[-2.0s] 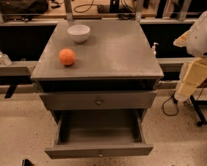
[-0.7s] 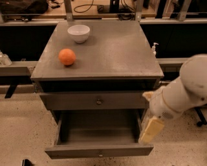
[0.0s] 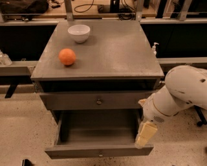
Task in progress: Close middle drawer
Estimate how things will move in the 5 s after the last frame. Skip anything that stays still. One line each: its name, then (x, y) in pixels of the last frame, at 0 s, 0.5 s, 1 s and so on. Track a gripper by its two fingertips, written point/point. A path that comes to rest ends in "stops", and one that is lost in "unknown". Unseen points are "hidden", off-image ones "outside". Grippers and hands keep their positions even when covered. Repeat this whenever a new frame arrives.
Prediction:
gray wooden drawer: (100, 135) (100, 135) (100, 135) (100, 135) (100, 135) (100, 135) (100, 135) (99, 133) (99, 132) (99, 131) (99, 129)
robot gripper: (139, 102)/(137, 147) (137, 121)/(141, 161) (136, 134)/(141, 165) (135, 145)/(138, 165) (132, 150)/(135, 163) (130, 152)/(130, 159) (126, 152)/(126, 157) (124, 150)/(124, 154) (121, 148)/(122, 151) (120, 146)/(120, 149) (118, 145)/(118, 148)

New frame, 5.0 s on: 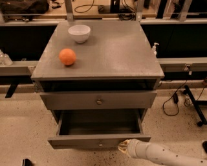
gray wooden drawer: (99, 129) (99, 128) (99, 126) (99, 125) (99, 124) (99, 122) (99, 121) (99, 121) stops
robot gripper: (118, 145)/(118, 148) (116, 143)/(115, 146) (112, 140)/(112, 143) (109, 137)/(109, 140) (105, 135)/(105, 137) (102, 132)/(102, 135) (101, 131)/(101, 134) (100, 128)/(99, 133) stops

